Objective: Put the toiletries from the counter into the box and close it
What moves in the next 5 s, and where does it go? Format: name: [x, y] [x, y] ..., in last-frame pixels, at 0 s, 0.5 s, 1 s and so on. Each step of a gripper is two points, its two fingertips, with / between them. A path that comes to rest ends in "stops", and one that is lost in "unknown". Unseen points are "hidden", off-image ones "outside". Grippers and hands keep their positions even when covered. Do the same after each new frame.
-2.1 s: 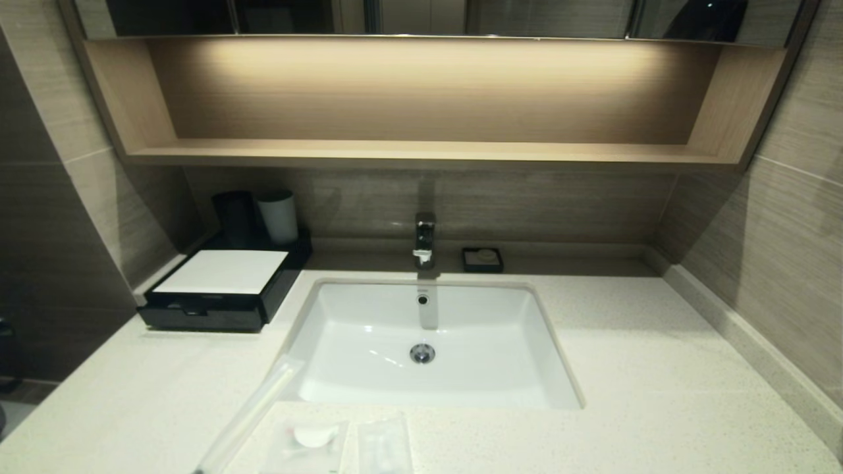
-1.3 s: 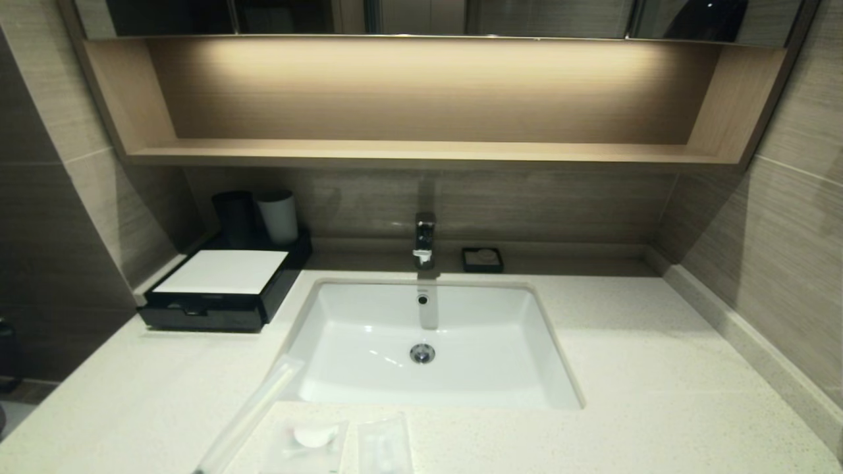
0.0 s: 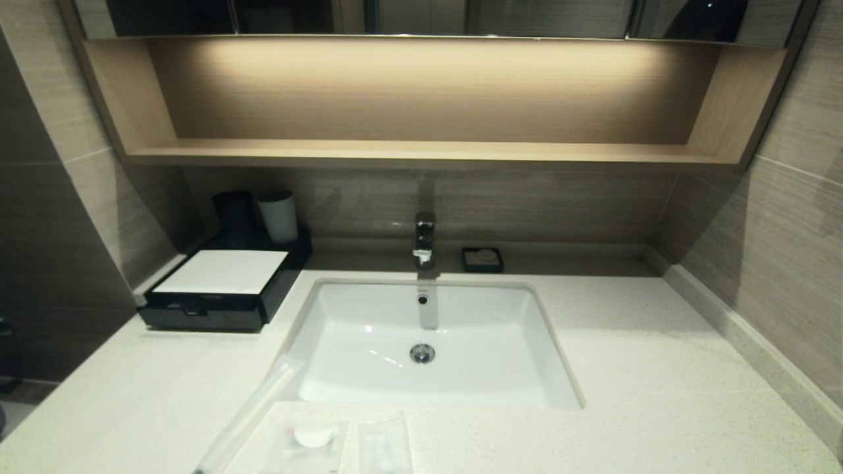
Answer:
robot's left gripper: outside outside outside [11, 312]/[14, 312] [66, 331]/[69, 331] [94, 326]/[96, 326] [131, 305]/[133, 304] [165, 302]/[166, 302] [180, 300]/[182, 300] [186, 307]/[188, 307] [191, 305]/[192, 305]

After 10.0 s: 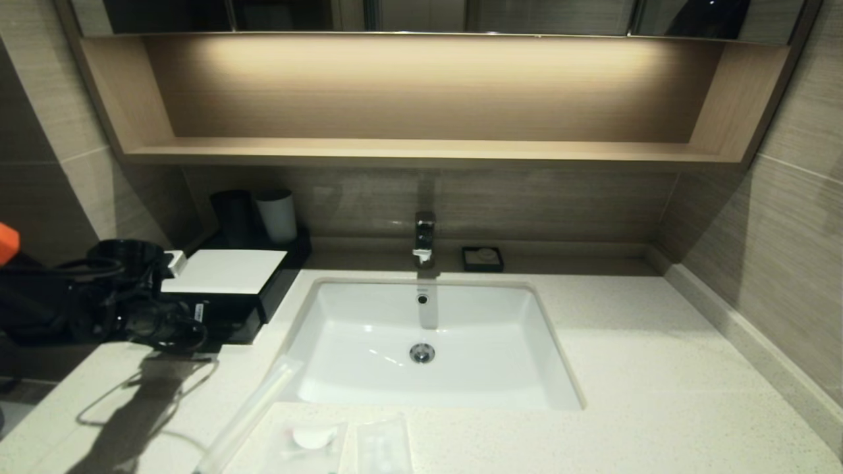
black box drawer: [209, 304] [203, 313] [196, 321] [190, 329] stops
robot's left gripper: [196, 324]/[197, 324] [190, 336]/[192, 336] [183, 345]/[185, 345] [174, 355]/[176, 355] [164, 346]/[166, 346] [145, 334]/[147, 334] [148, 357]/[149, 357] [164, 444]/[165, 445] outside outside [163, 470]/outside

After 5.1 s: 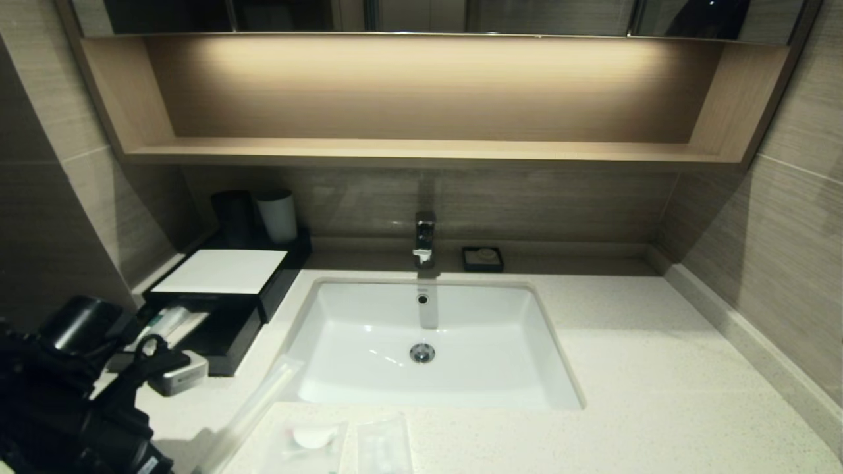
long wrapped toiletry packet: [246, 420] [246, 420] [246, 420] [246, 420] [246, 420] [246, 420] [246, 420] [247, 423] [244, 414] [215, 385] [179, 350]
robot's left gripper: [163, 467]/outside [167, 459]/outside [169, 458]/outside [168, 457]/outside [167, 457]/outside [170, 459]/outside [179, 470]/outside outside outside [184, 439]/[187, 440] [161, 394]/[165, 395]

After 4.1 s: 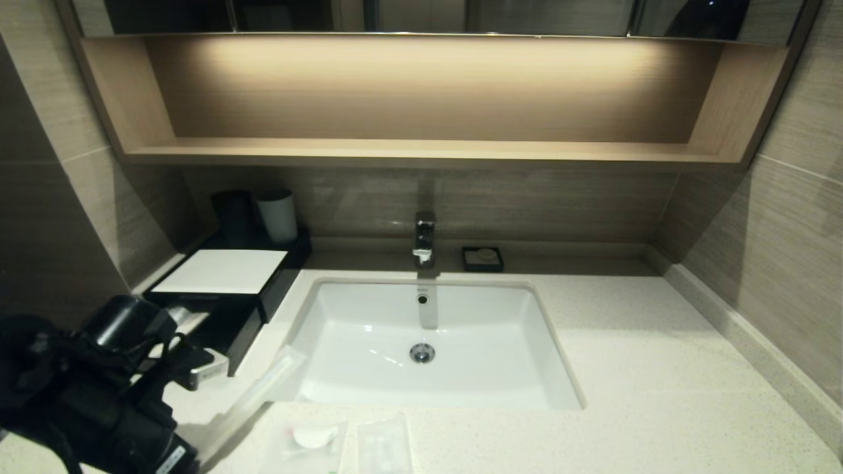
long wrapped toiletry packet: [242, 411] [206, 376] [169, 341] [137, 316] [127, 328] [110, 338] [93, 344] [89, 350] [92, 352] [104, 350] [117, 348]
robot's left gripper: [188, 470]/[190, 472] [182, 426]/[185, 427] [144, 380]/[148, 380] [104, 364]/[108, 364] [97, 367]/[101, 367] [79, 374]/[83, 373] [51, 378]/[55, 378] [42, 387]/[46, 387] [48, 384]/[52, 384] [61, 379]/[64, 379] [73, 378]/[76, 378]

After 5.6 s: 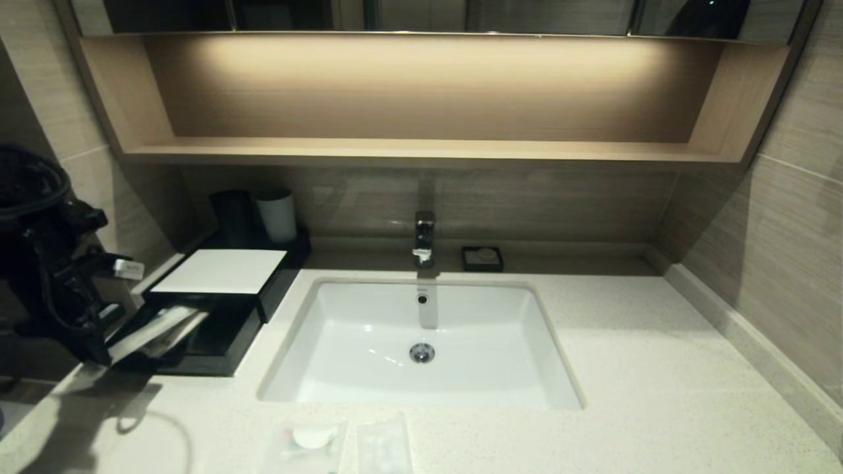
long wrapped toiletry packet: [136, 342] [145, 336] [148, 334] [147, 331] stops
robot's left gripper: [100, 369]/[103, 369] [115, 361]/[117, 361] [122, 356]/[125, 356] [127, 349]/[130, 350] [132, 342]/[135, 343] [137, 339]/[139, 340] [142, 337]/[144, 337] [137, 335]/[152, 337] [130, 322]/[171, 328] [126, 306]/[175, 313] [151, 313]/[153, 313]

